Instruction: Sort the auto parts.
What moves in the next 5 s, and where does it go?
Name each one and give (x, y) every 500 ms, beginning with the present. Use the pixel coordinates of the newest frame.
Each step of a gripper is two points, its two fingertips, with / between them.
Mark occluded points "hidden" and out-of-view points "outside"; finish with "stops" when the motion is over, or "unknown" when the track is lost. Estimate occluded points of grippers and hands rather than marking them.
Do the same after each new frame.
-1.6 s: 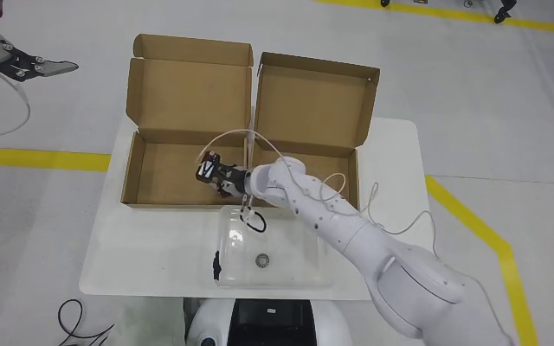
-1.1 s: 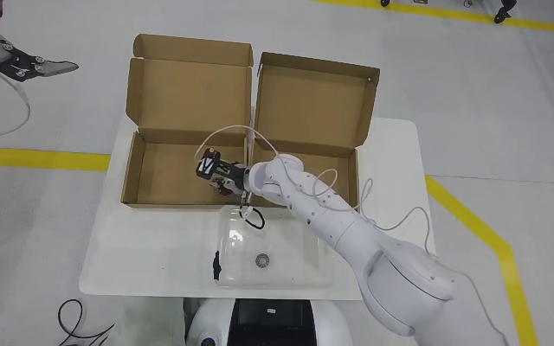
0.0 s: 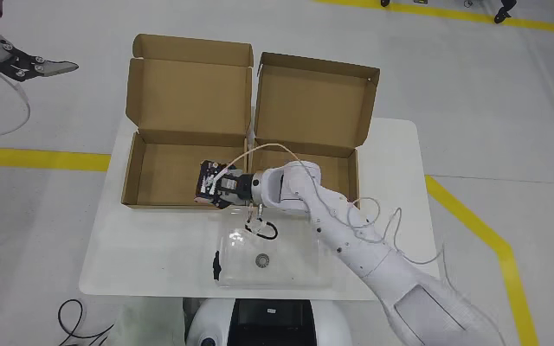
robot's right gripper: (197, 205)/(205, 166) (231, 225)/(241, 188) (236, 233)/(244, 195) (235, 232)/(243, 197) (244, 261)/(245, 232) (262, 274)/(261, 246) (261, 279)/(258, 248) (260, 270)/(260, 235) (258, 272)/(259, 234) (261, 272)/(261, 242) (260, 268)/(260, 246)

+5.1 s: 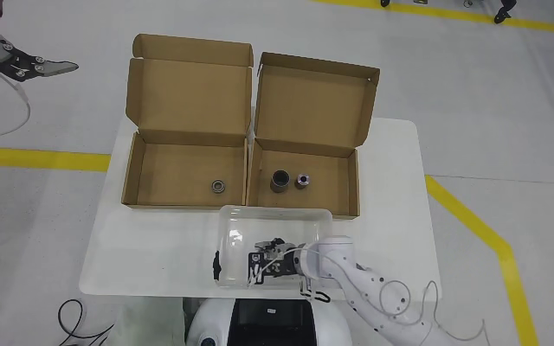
tapered roller bearing: hidden hidden (256, 234) (246, 217) (229, 192) (220, 158) (215, 126) (213, 140) (214, 157) (210, 176) (209, 175)
robot's right gripper: (259, 266)/(260, 247) (256, 252)/(256, 248) (253, 239)/(255, 234) (242, 221)/(243, 216) (225, 199)/(227, 192) (215, 166)/(218, 158) (210, 137)/(213, 127) (209, 143)/(212, 133) (210, 165)/(212, 158) (206, 181)/(208, 176) (204, 180)/(205, 175)

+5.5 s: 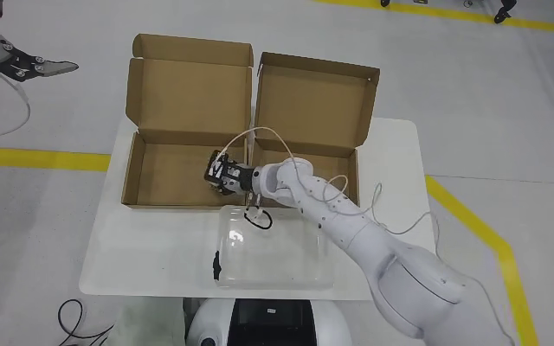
robot's right gripper: (207, 179)/(209, 174) (211, 180)/(213, 176) (203, 194)/(219, 154) (190, 192)/(207, 145) (186, 196)/(204, 144) (219, 197)/(245, 144) (266, 198)/(304, 151) (310, 203)/(360, 166) (349, 216)/(410, 186) (370, 225)/(438, 200) (372, 232)/(441, 206)

